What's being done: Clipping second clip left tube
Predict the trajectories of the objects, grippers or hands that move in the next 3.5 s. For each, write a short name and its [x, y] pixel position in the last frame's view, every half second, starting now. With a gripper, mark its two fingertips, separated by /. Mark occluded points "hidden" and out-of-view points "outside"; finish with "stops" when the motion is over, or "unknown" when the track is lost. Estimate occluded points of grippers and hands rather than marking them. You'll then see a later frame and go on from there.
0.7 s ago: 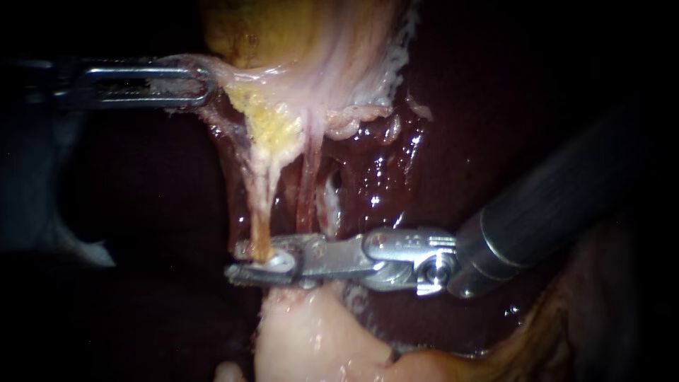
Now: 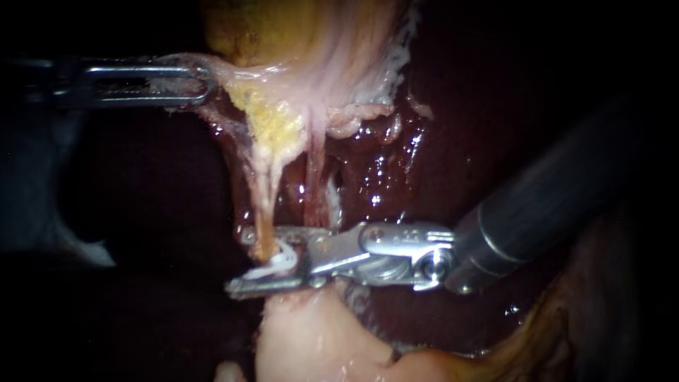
white surgical clip: [271, 260] [300, 234] [306, 237] [296, 258] [280, 264] [274, 279] [268, 293] [263, 305]
yellowish tissue tube: [264, 215] [271, 215] [274, 217] [276, 220] [276, 221] [271, 229] [265, 237] [261, 244]
right gripper: [227, 291]/[240, 235] [254, 270]/[272, 210] [263, 272]/[280, 212] [261, 291]/[272, 230] [243, 302]/[248, 244] [234, 315]/[238, 261] [225, 328]/[229, 277] [217, 338]/[221, 291]

